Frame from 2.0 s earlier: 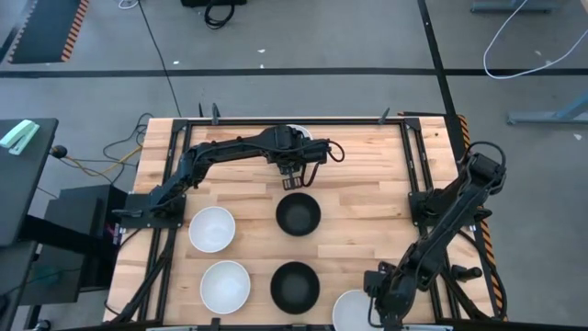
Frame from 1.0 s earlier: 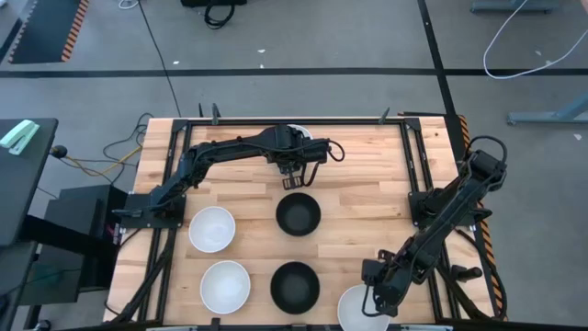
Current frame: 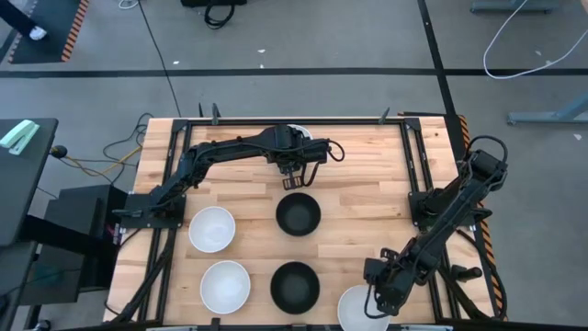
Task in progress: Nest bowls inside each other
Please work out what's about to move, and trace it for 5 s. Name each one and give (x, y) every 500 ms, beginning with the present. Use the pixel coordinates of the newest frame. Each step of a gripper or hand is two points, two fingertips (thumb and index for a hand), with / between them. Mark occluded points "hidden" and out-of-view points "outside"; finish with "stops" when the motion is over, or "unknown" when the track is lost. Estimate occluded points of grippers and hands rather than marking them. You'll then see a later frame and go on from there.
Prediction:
white bowl: (363, 311) (365, 310) (366, 310) (367, 310) (370, 308) (366, 293) (352, 250) (339, 204) (321, 170) (302, 136) (306, 134)
robot's left gripper: (289, 157)/(290, 161) (289, 157)/(290, 161) (289, 157)/(290, 161) (289, 157)/(290, 161) (289, 157)/(289, 161) (290, 161)/(290, 164) (291, 173)/(292, 175) (293, 199)/(293, 200) (289, 226)/(289, 228) (277, 243)/(277, 244) (267, 242)/(267, 243)
robot's right gripper: (376, 292)/(376, 289) (375, 293)/(375, 289) (376, 292)/(376, 288) (376, 292)/(377, 288) (376, 287)/(376, 286) (363, 273)/(363, 273) (353, 222)/(353, 222) (349, 178)/(349, 178) (333, 129)/(333, 128) (305, 114)/(305, 114) (312, 118)/(312, 118)

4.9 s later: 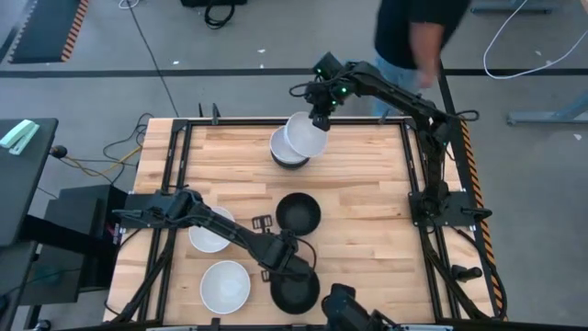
white bowl: (306, 134) (304, 132) (303, 142) (304, 149) (304, 149) (304, 151) (304, 153) (303, 151) (302, 147) (303, 144) (302, 142)
white bowl: (291, 144) (291, 144) (300, 146) (300, 152) (300, 152) (301, 153) (302, 154) hidden hidden hidden hidden
robot's left gripper: (266, 242)/(266, 244) (267, 240)/(267, 242) (268, 239)/(268, 240) (269, 237)/(269, 238) (269, 237)/(269, 238) (267, 241)/(267, 243) (262, 254)/(262, 255) (260, 258)/(260, 259) (261, 256)/(261, 258) (262, 254)/(262, 256) (265, 249)/(265, 250)
robot's right gripper: (310, 117)/(310, 117) (306, 114)/(307, 114) (307, 126)/(307, 126) (306, 131)/(306, 131) (304, 133)/(304, 131) (301, 137)/(301, 135) (302, 132)/(302, 131) (301, 133)/(301, 131) (302, 127)/(302, 125) (306, 126)/(306, 124) (309, 122)/(310, 117)

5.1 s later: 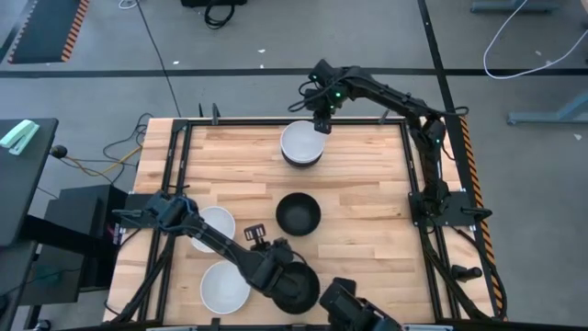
black bowl: (298, 214) (298, 214) (298, 214) (298, 213) (299, 211) (299, 209) (298, 205) stops
robot's left gripper: (265, 247)/(266, 248) (278, 248)/(278, 249) (296, 230)/(296, 231) (298, 235)/(298, 237) (301, 237)/(301, 241) (297, 232)/(297, 236) (294, 233)/(294, 237) (298, 219)/(299, 223) (300, 218)/(300, 223) (301, 218)/(302, 223) (304, 220)/(305, 225)
robot's right gripper: (313, 122)/(314, 116) (336, 132)/(338, 126) (364, 177)/(365, 171) (368, 190)/(369, 183) stops

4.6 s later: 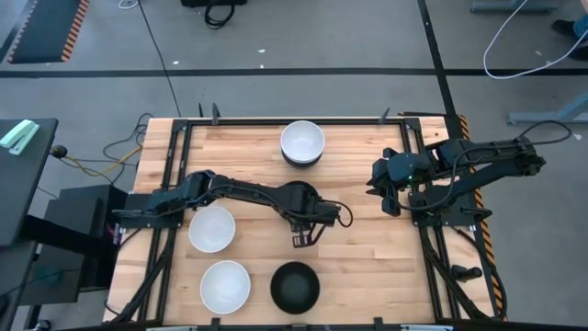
white bowl: (302, 142) (302, 142) (302, 142) (302, 142) (302, 142) (302, 142) (301, 142) (299, 142) (297, 141) (293, 140) (290, 139)
black bowl: (298, 202) (298, 200) (299, 197) (294, 191) (293, 176) (296, 143) (296, 128) (295, 132) (294, 136) (292, 137) (289, 136)
robot's left gripper: (302, 218)/(302, 223) (304, 222)/(304, 227) (299, 215)/(299, 220) (299, 212)/(299, 213) (293, 197)/(293, 198) (292, 160)/(292, 161) (302, 142)/(302, 143) (301, 152)/(301, 153) (298, 162)/(298, 163) (293, 161)/(293, 162) (292, 152)/(292, 157)
robot's right gripper: (367, 193)/(367, 185) (367, 193)/(367, 185) (367, 193)/(367, 185) (367, 193)/(367, 185) (367, 203)/(367, 195) (359, 210)/(359, 203) (356, 210)/(356, 202) (355, 202)/(355, 195) stops

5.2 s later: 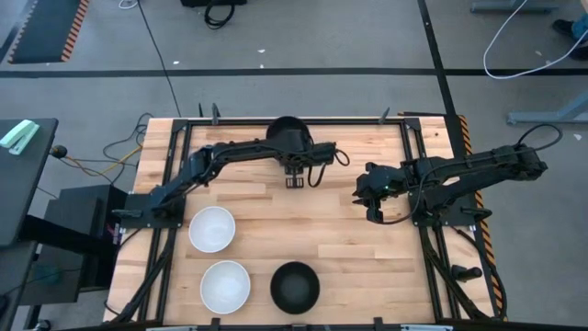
white bowl: (288, 139) (288, 137) (287, 136) (287, 135) (287, 135) (287, 135) (285, 137) (272, 153) (266, 159) stops
black bowl: (288, 136) (288, 134) (287, 131) (287, 131) (287, 131) (287, 131) (285, 133) (272, 150) (266, 156) stops
black bowl: (295, 288) (295, 288) (295, 288) (295, 288) (295, 288) (295, 288) (295, 288) (280, 296) (274, 298) stops
white bowl: hidden hidden (287, 137) (287, 137) (287, 137) (287, 137) (285, 139) (272, 156) (267, 161) stops
black bowl: hidden hidden (287, 141) (287, 141) (287, 141) (287, 141) (285, 143) (272, 159) (267, 164) stops
human hand: outside outside outside outside outside (344, 304)/(358, 292) (336, 314)/(351, 303) outside outside outside outside
robot's left gripper: (294, 156)/(294, 164) (293, 146)/(294, 154) (291, 143)/(293, 150) (296, 175)/(297, 182) (296, 199)/(298, 205) (296, 211)/(297, 216) (297, 202)/(298, 205) (297, 201)/(298, 203) (297, 201)/(297, 203) (295, 217)/(295, 218) (282, 255)/(282, 256)
robot's right gripper: (353, 202)/(353, 196) (353, 202)/(353, 195) (349, 188)/(349, 181) (337, 140)/(339, 137) (317, 114)/(317, 113) (305, 105)/(305, 105) (297, 118)/(297, 118) (287, 140)/(287, 140) (294, 165)/(294, 165) (302, 171)/(302, 171) (308, 184)/(308, 183)

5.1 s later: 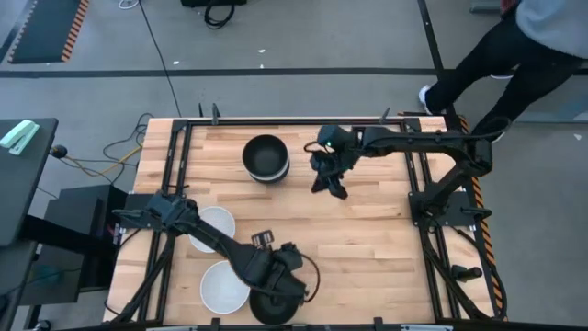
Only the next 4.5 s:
black bowl: (274, 298) (274, 298) (274, 298) (274, 298) (274, 296) (275, 291) (276, 286) (276, 283) (276, 279) (277, 277)
robot's left gripper: (278, 264)/(278, 265) (269, 278)/(270, 282) (274, 270)/(275, 276) (284, 280)/(284, 283) (282, 275)/(283, 281) (276, 264)/(278, 270) (277, 259)/(279, 265) (279, 254)/(281, 260) (281, 250)/(282, 257) (279, 250)/(280, 255)
robot's right gripper: (312, 192)/(312, 190) (327, 209)/(327, 207) (329, 217)/(328, 215) (334, 231)/(333, 228) (338, 235)/(338, 233) stops

